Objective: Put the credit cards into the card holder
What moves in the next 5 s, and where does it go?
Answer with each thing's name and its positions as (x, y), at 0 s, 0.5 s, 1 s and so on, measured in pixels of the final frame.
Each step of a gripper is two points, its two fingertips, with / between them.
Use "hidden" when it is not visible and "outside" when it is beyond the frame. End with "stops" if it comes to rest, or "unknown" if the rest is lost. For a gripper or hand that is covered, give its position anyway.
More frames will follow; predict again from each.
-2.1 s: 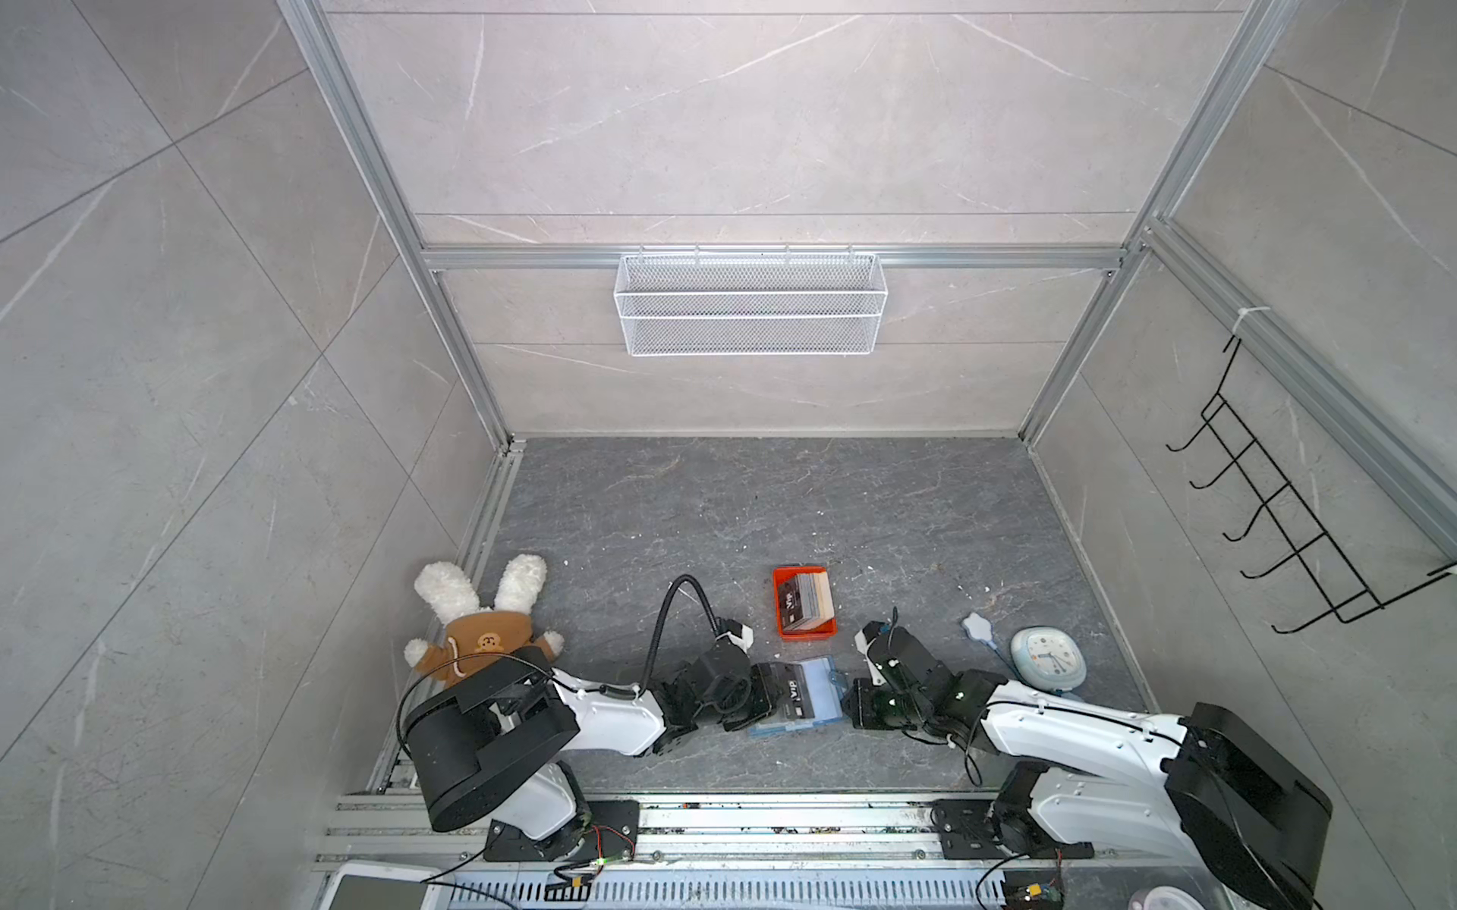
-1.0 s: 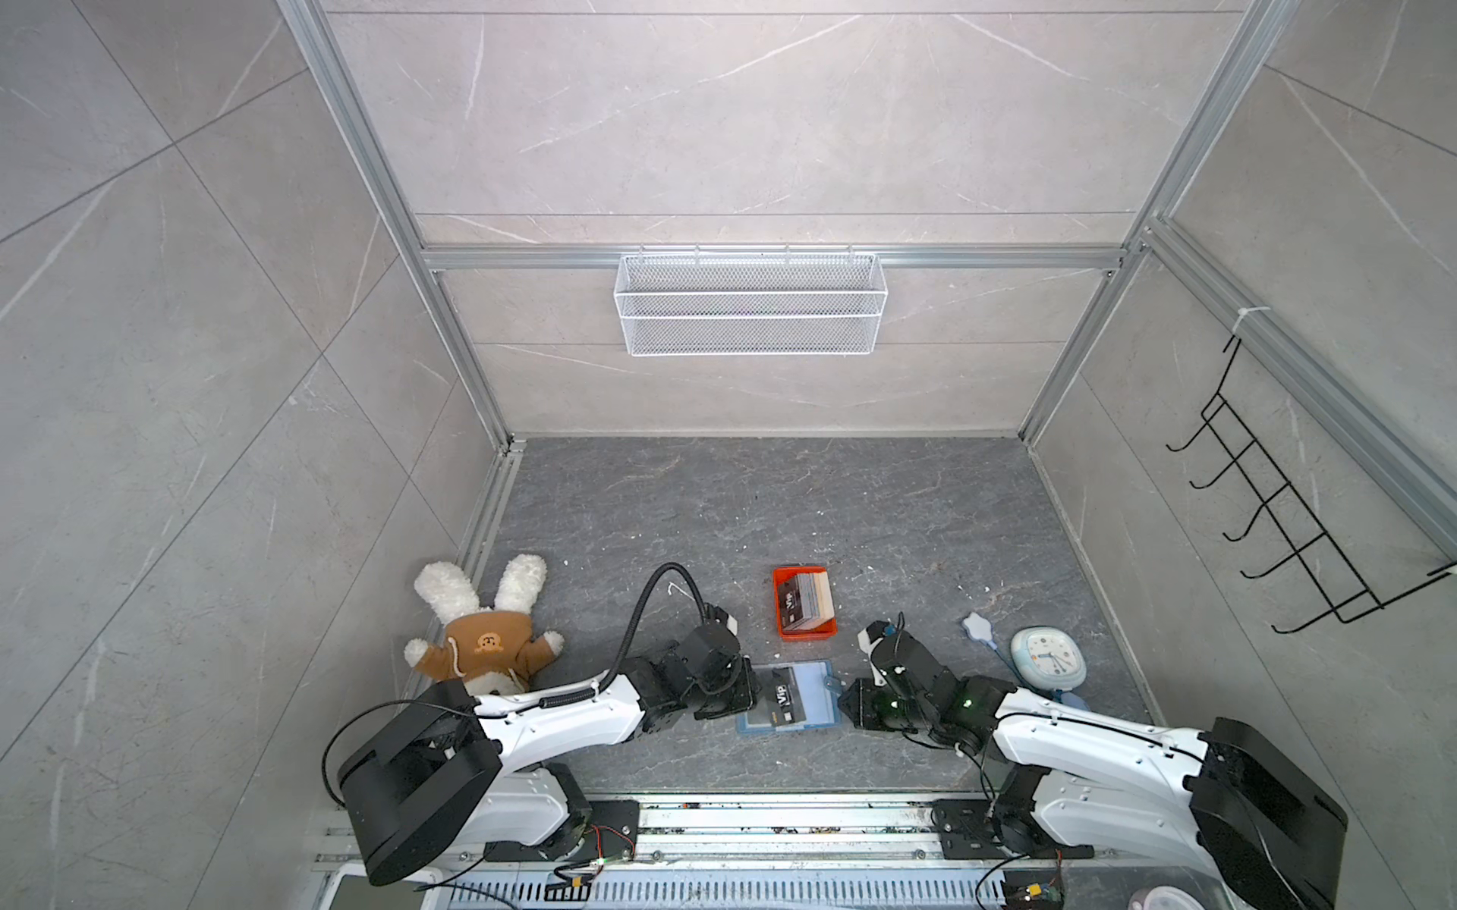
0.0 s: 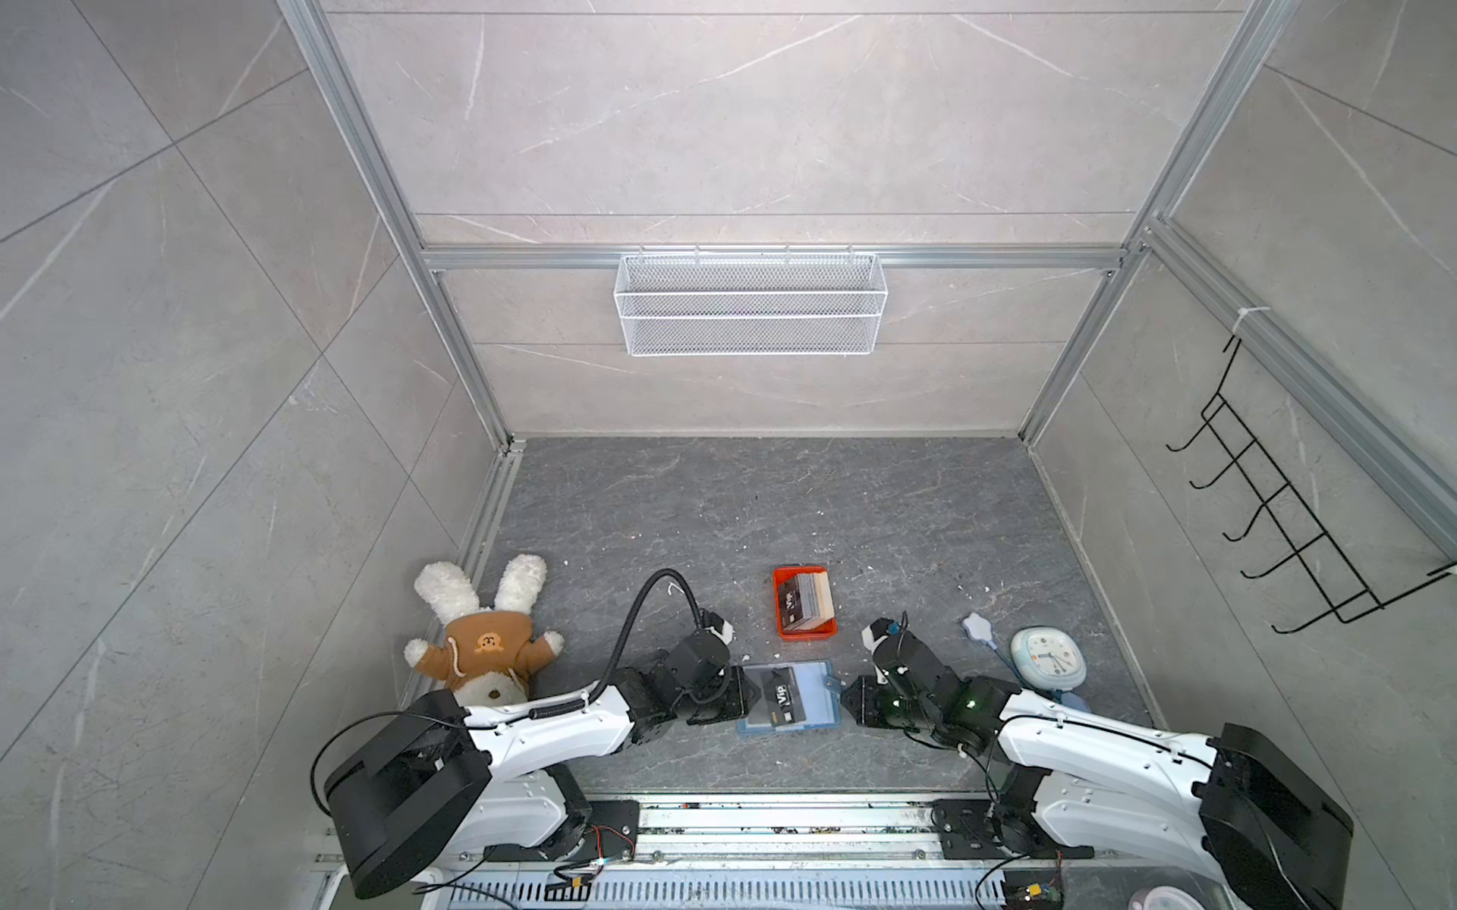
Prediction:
left gripper: (756, 703)/(754, 687) (763, 701)/(760, 687) (765, 699)/(763, 686) (768, 698)/(766, 685) (773, 693)/(770, 684) (779, 692)/(775, 682) (778, 692)/(774, 683) (773, 694)/(770, 685) (783, 692)/(779, 682) stops

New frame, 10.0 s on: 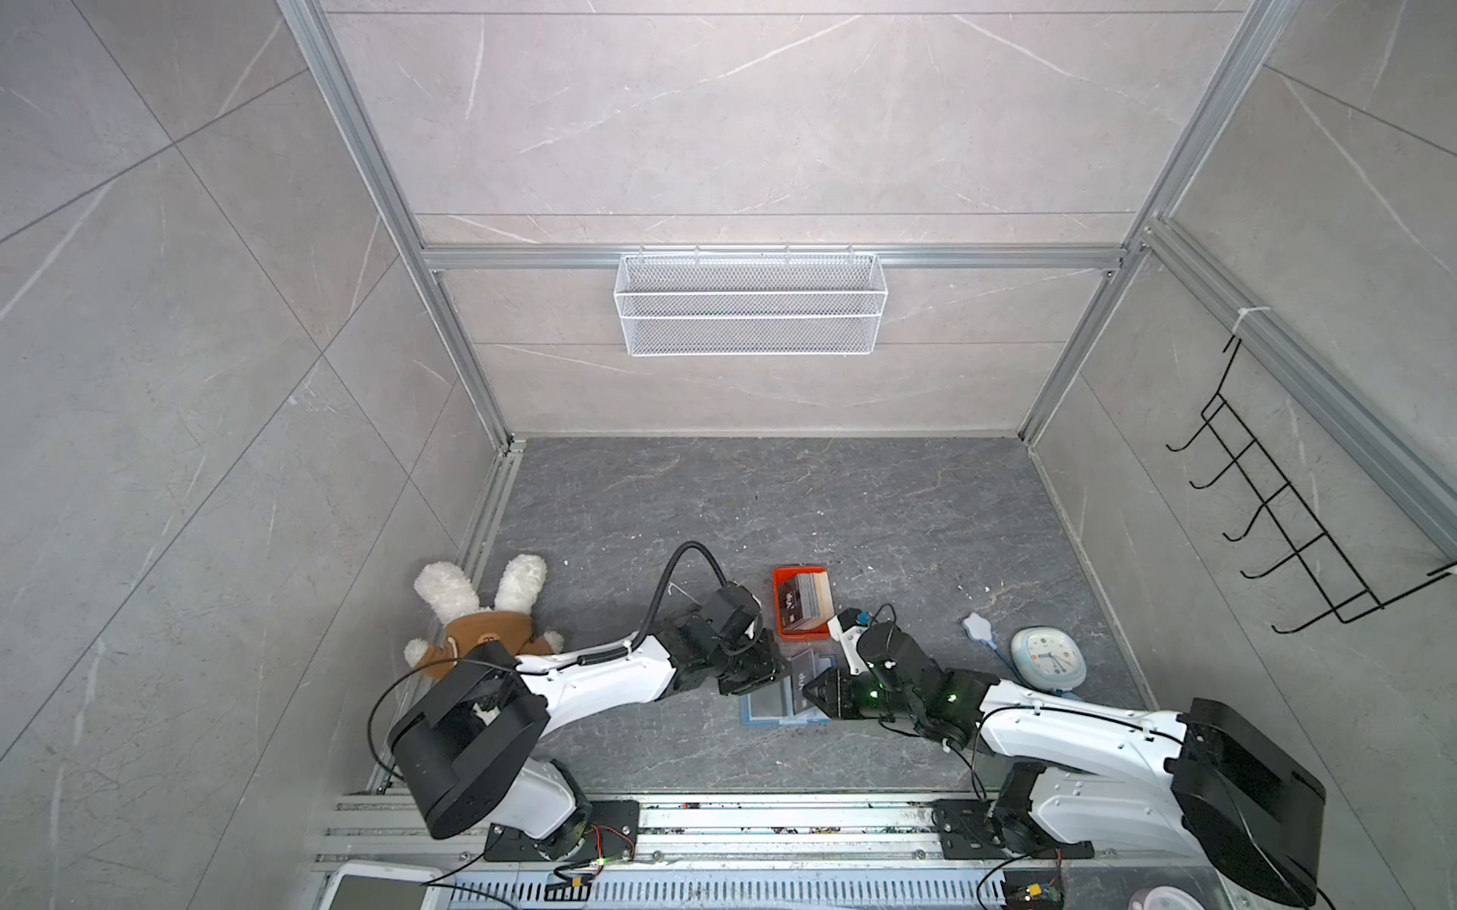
left gripper: (790, 671)/(785, 662) (770, 667)/(766, 658) (763, 667)/(758, 658) (766, 657)/(762, 648) (784, 623)/(781, 611) (795, 602)/(793, 587) stops
right gripper: (801, 694)/(804, 685) (783, 690)/(785, 681) (778, 683)/(780, 674) (787, 668)/(789, 658) (807, 629)/(808, 618) (817, 603)/(817, 591) (811, 596)/(811, 585) (804, 601)/(806, 587) stops

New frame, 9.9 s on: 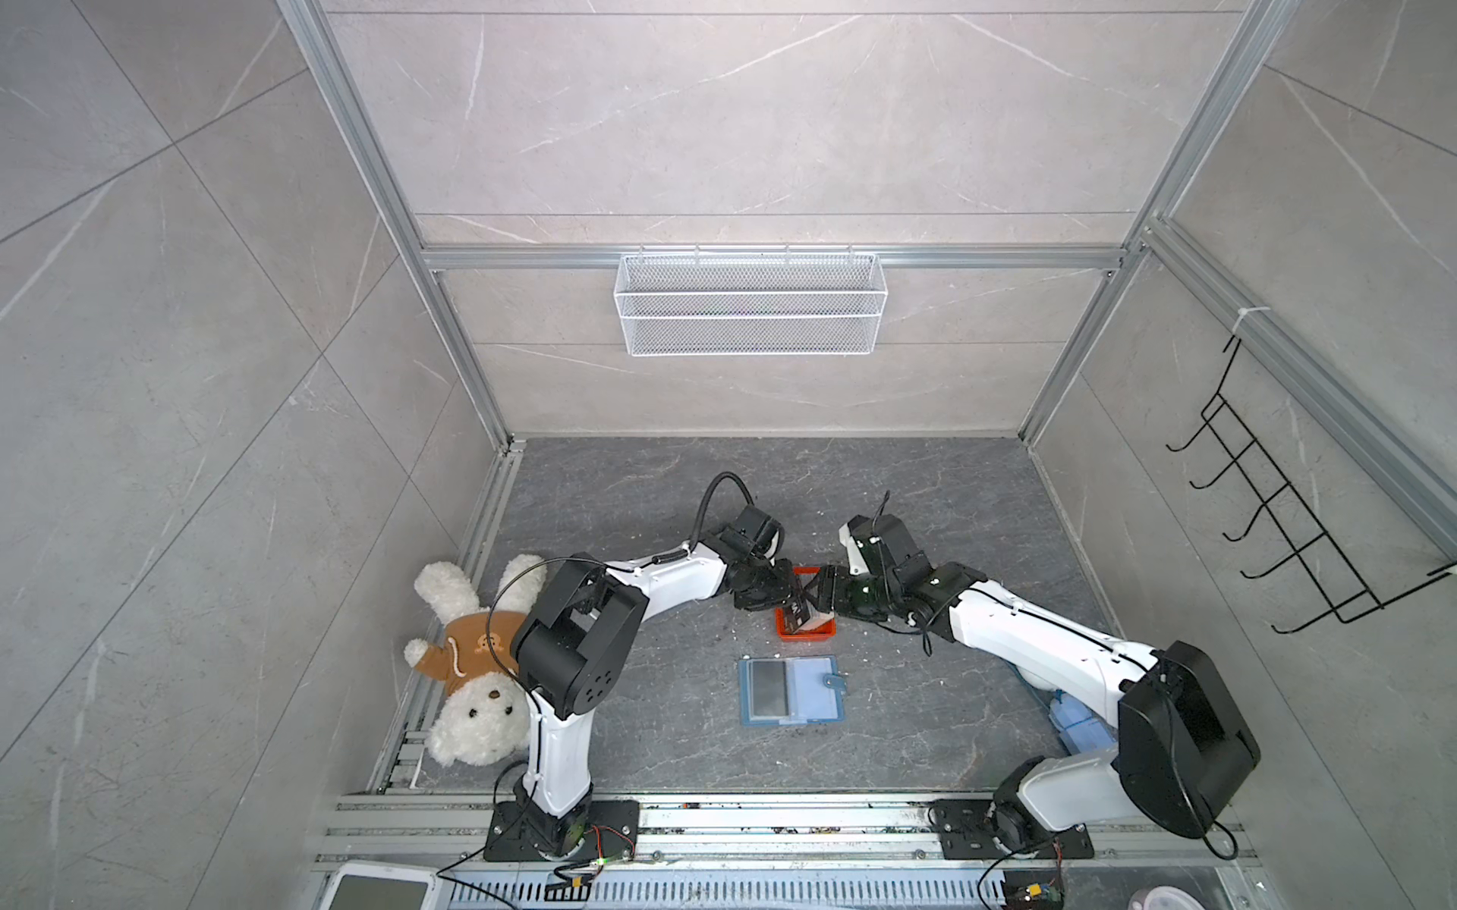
right gripper: (806, 596)/(808, 585) (806, 602)/(808, 590) (806, 608)/(808, 594) (806, 614)/(808, 598) (804, 615)/(806, 601) (806, 616)/(808, 601) (820, 622)/(822, 608) stops

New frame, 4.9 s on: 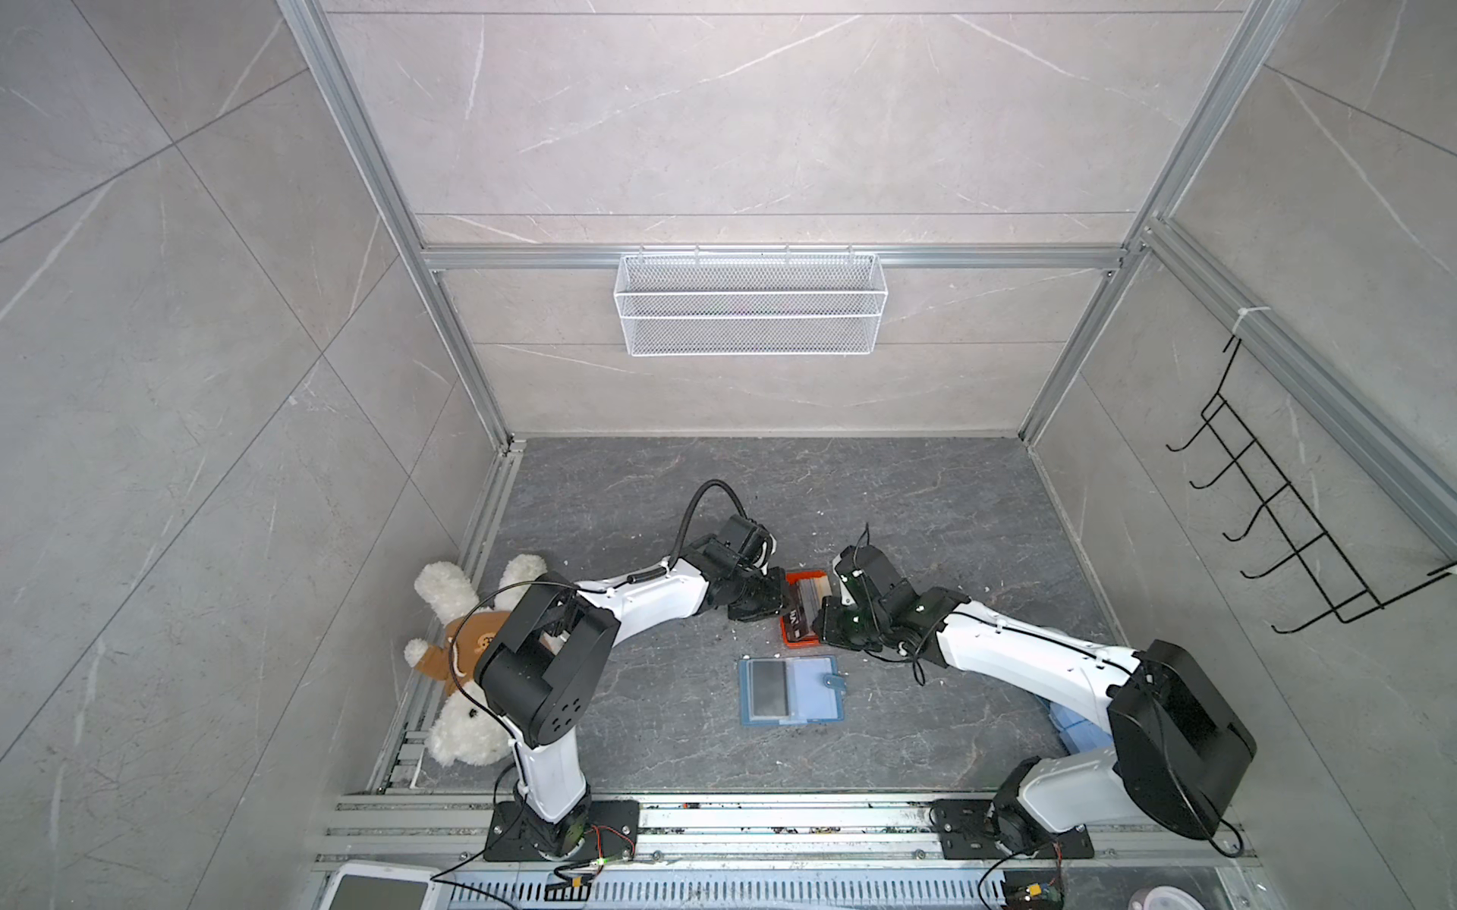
black credit card: (797, 612) (797, 612) (797, 612) (802, 610) (805, 608) (806, 606) (806, 603) (808, 601) (810, 598) (813, 596) (809, 575)
right gripper: (813, 626)/(815, 612) (807, 628)/(809, 614) (800, 628)/(803, 614) (814, 622)/(816, 607) (819, 615)/(820, 599) (817, 608)/(817, 593) (813, 601)/(813, 589) (818, 601)/(818, 591) (823, 602)/(823, 592) (829, 603)/(829, 594) (825, 586)/(825, 579)

